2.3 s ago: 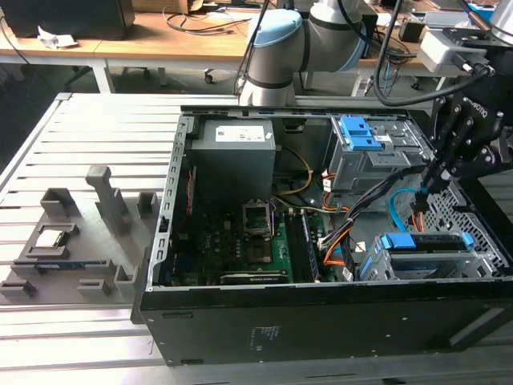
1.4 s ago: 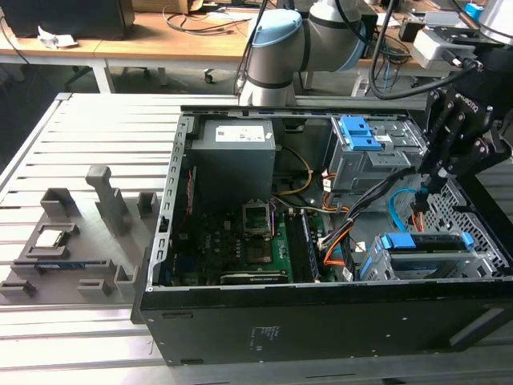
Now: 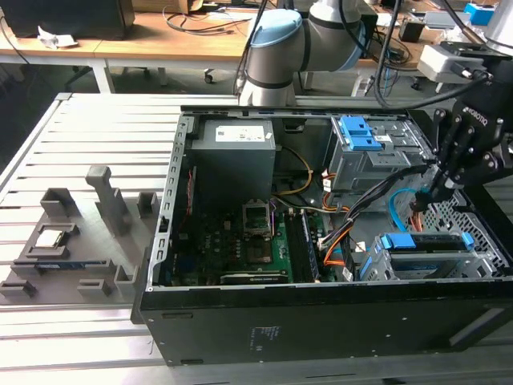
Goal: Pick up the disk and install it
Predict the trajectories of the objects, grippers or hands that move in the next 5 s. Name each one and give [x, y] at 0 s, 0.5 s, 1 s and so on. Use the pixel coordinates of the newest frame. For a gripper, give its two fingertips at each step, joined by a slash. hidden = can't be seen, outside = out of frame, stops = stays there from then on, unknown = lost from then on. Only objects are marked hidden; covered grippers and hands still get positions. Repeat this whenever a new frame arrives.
orange-wired power cable: [418, 213] [421, 216] [425, 219] [429, 222] [433, 225] stops
black robot gripper: [414, 205]/[420, 209] [420, 211]/[426, 215] [426, 218]/[432, 222] [432, 225]/[438, 228] [438, 231]/[444, 235] [439, 234]/[445, 238] [438, 235]/[444, 238] [438, 235]/[444, 238] [437, 235]/[443, 238] [439, 232]/[449, 238] [446, 220]/[459, 225]

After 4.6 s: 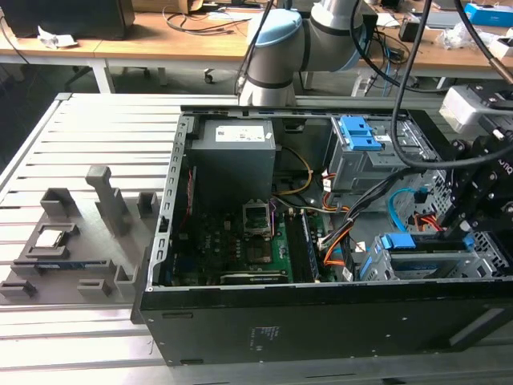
black robot gripper: [439, 232]/[450, 238] [447, 217]/[460, 223] [451, 209]/[464, 215] [454, 205]/[467, 211] [446, 201]/[459, 207] [437, 197]/[450, 203] [428, 193]/[441, 199] [419, 192]/[433, 198] [413, 194]/[427, 200] [409, 196]/[422, 202] [409, 197]/[421, 203]

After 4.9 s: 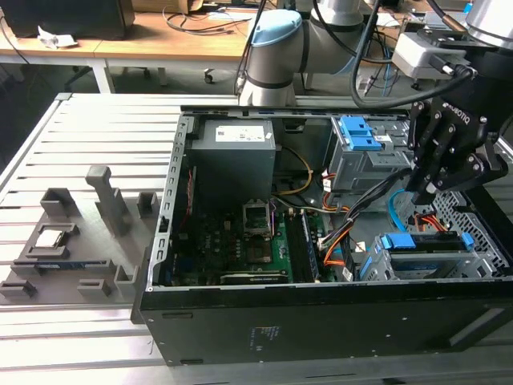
blue SATA cable: [405, 205] [405, 206] [406, 209] [410, 215] stops
black robot gripper: [409, 197]/[422, 203] [411, 199]/[419, 204] [414, 209]/[421, 213] [422, 224]/[428, 228] [425, 233]/[431, 237] stops

